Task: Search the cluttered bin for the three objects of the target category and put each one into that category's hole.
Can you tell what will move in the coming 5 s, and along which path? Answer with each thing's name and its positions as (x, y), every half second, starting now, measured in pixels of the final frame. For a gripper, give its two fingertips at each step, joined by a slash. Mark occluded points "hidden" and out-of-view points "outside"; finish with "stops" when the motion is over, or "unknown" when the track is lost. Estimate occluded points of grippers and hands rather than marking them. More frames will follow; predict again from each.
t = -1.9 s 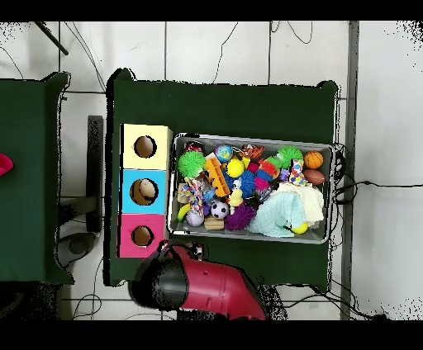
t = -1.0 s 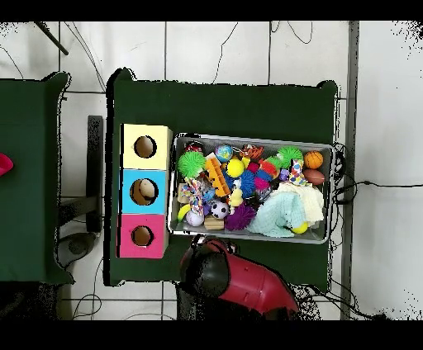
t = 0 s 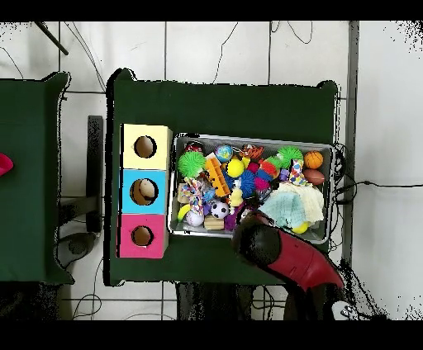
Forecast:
multicolored polka-dot cloth: (297, 173) (297, 173) (297, 173) (296, 173) (296, 174) (295, 175) (293, 179) (282, 194) (250, 197) (219, 194) (177, 196)
gripper: (250, 211)/(262, 216) (270, 188)/(282, 193) (287, 171)/(299, 177) (287, 169)/(299, 174) (287, 172)/(298, 176) (293, 174)/(293, 174) (293, 178)/(293, 178) (282, 196)/(282, 196) (254, 197)/(254, 197) (221, 192)/(221, 192) (176, 194)/(176, 194)

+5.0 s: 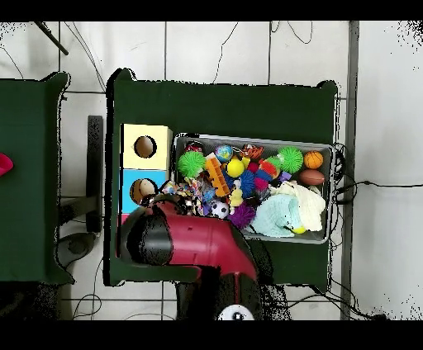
multicolored polka-dot cloth: (177, 196) (145, 198) (140, 196) (137, 190) (135, 183) (135, 172) (130, 156) (125, 146) (130, 139) (137, 135) (141, 141)
gripper: (176, 194)/(176, 194) (138, 195)/(138, 195) (132, 193)/(132, 193) (128, 185)/(128, 185) (130, 178)/(130, 178) (131, 165)/(131, 165) (122, 147)/(122, 147) (119, 140)/(119, 140) (125, 133)/(125, 133) (132, 129)/(132, 129) (139, 139)/(139, 139)

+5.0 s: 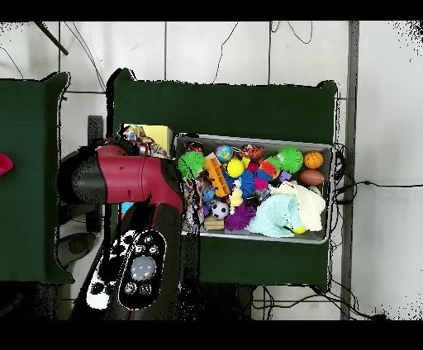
multicolored polka-dot cloth: (141, 141) (145, 148) (148, 153) (151, 153) (151, 153) (151, 154) (151, 155) (151, 155) (152, 157) stops
gripper: (139, 139)/(139, 139) (141, 148)/(141, 148) (141, 154)/(141, 154) (132, 155)/(146, 156) (132, 153)/(146, 155) (128, 153)/(142, 155) (123, 156)/(138, 158) (123, 156)/(138, 158) (126, 157)/(141, 159) (127, 165)/(142, 166) (129, 167)/(144, 169)

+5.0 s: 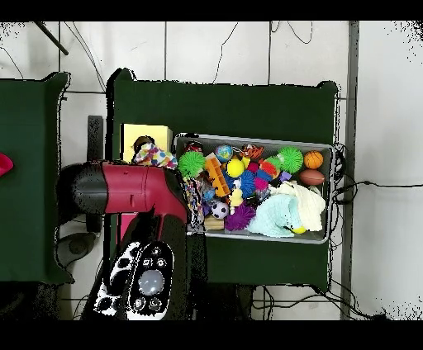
gripper: (129, 167)/(144, 169) (126, 165)/(142, 167) (125, 165)/(141, 167) (141, 164)/(142, 164) (145, 167)/(145, 167) (152, 172)/(152, 172) (156, 176)/(156, 176) (152, 187)/(152, 187) (150, 196)/(150, 196) (145, 196)/(145, 196) (135, 190)/(135, 190)

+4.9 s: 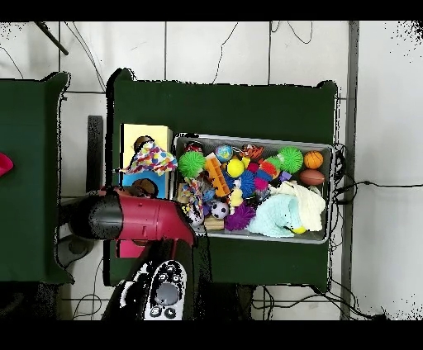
multicolored polka-dot cloth: (152, 160) (152, 160) (152, 160) (152, 160) (152, 160) (152, 160) (153, 159) (153, 152) (154, 146) stops
gripper: (138, 192)/(138, 192) (132, 186)/(132, 186) (134, 184)/(134, 184) (138, 183)/(138, 183) (138, 182)/(138, 182) (138, 182)/(138, 182) (135, 174)/(135, 174) (134, 153)/(134, 153) (141, 142)/(141, 142) (141, 143)/(141, 143) (144, 147)/(144, 147)

